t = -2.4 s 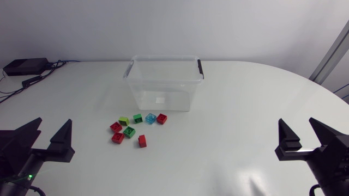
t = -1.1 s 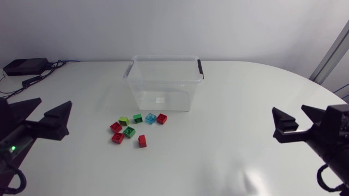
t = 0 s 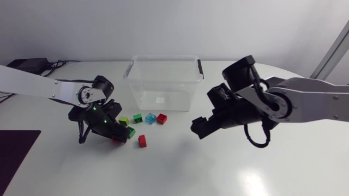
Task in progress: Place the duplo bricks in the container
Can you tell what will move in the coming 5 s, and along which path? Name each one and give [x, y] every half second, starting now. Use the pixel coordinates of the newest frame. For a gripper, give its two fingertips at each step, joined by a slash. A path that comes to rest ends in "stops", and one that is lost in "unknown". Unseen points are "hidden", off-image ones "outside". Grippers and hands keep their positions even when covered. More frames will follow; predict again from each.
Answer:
red duplo brick: [118, 138] [106, 123] [94, 109] [93, 88] [101, 63] [121, 74] [145, 94] [156, 103] stops
red duplo brick: [142, 141] [142, 141] [142, 141] [144, 141] [147, 141] [158, 114] [171, 81] [177, 92] [173, 97] hidden hidden
red duplo brick: [116, 127] [116, 127] [116, 127] [116, 127] [116, 127] [116, 127] [116, 127] [115, 127] [114, 124] [107, 99] [123, 69]
robot's left gripper: [113, 141]/[126, 146] [113, 137]/[119, 138] [91, 106]/[97, 107] [84, 99]/[91, 100] [94, 69]/[100, 70] [138, 64]/[144, 65] [105, 61]/[123, 63] [100, 115]/[114, 124] [118, 127]/[124, 132] [111, 97]/[116, 100] [121, 51]/[126, 53]
robot's right gripper: [190, 130]/[210, 121] [161, 136]/[179, 123] [143, 143]/[161, 129] [133, 145]/[152, 132] [139, 143]/[147, 138] [162, 103]/[167, 101] [175, 60]/[180, 59] [172, 68]/[187, 66] [161, 95]/[182, 87] [158, 126]/[175, 116] [155, 123]/[171, 113]

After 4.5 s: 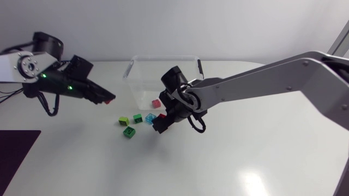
red duplo brick: [107, 99] [123, 69] [136, 58] [143, 72] [151, 87] [154, 93] [154, 93] [154, 93] hidden hidden hidden
red duplo brick: [161, 119] [161, 119] [161, 119] hidden hidden hidden [178, 61] [181, 80] hidden hidden hidden
lime green duplo brick: [124, 121] [124, 121] [124, 121] [124, 121] [124, 121] [124, 121] hidden [123, 119] [128, 104] [136, 80] [142, 60]
robot's left gripper: [111, 97]/[116, 100] [121, 51]/[126, 53] [140, 50]/[145, 51] [132, 50]/[147, 52] [112, 57]/[127, 61] [109, 111]/[123, 120] [113, 121]/[129, 128] [120, 121]/[128, 123] [108, 103]/[115, 104] [116, 58]/[123, 59] [141, 59]/[147, 60]
robot's right gripper: [158, 126]/[175, 116] [155, 123]/[171, 113] [156, 122]/[170, 113] [156, 123]/[168, 114] [162, 127]/[167, 122] [166, 84]/[173, 81] [172, 59]/[179, 57] [171, 65]/[188, 60] [144, 100]/[165, 88] [145, 124]/[163, 113] [144, 126]/[160, 115]

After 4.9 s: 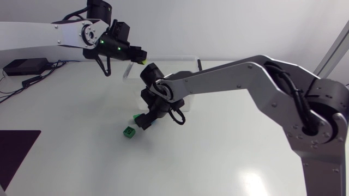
lime green duplo brick: [142, 60] hidden hidden hidden [150, 96] [150, 96] [150, 96] [150, 96] hidden hidden hidden
translucent blue duplo brick: [151, 118] [151, 118] [151, 118] hidden hidden hidden hidden [176, 91] hidden hidden hidden
green duplo brick: [138, 118] [138, 118] [138, 118] [138, 118] [138, 118] [138, 118] [138, 117] [118, 90] hidden hidden hidden
robot's left gripper: [139, 61]/[145, 61] [139, 60]/[151, 62] [110, 44]/[130, 46] [99, 95]/[116, 103] [127, 118]/[138, 130] [133, 119]/[144, 130] [137, 118]/[142, 123] [120, 94]/[123, 97] [132, 54]/[135, 56] [122, 55]/[137, 60] [92, 46]/[110, 51]
robot's right gripper: [143, 125]/[160, 114] [144, 125]/[159, 114] [148, 125]/[154, 119] [152, 122]/[157, 118] [154, 78]/[161, 74] [162, 50]/[170, 48] [163, 52]/[174, 49] [143, 72]/[164, 64] [121, 118]/[141, 102] [123, 142]/[140, 126] [122, 138]/[137, 123]

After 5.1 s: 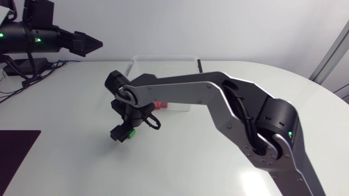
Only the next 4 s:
green duplo brick: [129, 132] [132, 131] hidden hidden [177, 99] stops
robot's left gripper: [86, 44]/[105, 49] [61, 54]/[81, 59] [32, 69]/[58, 74] [36, 92]/[62, 98] [22, 105]/[55, 110] [7, 101]/[44, 106] [8, 106]/[46, 108] [30, 115]/[64, 117] [46, 122]/[76, 124]
robot's right gripper: [123, 138]/[138, 124] [128, 135]/[135, 128] [135, 98]/[142, 93] [167, 56]/[175, 53] [195, 52]/[219, 44] [272, 72]/[308, 67] [301, 97]/[341, 95] [286, 112]/[321, 112] [274, 121]/[305, 121]

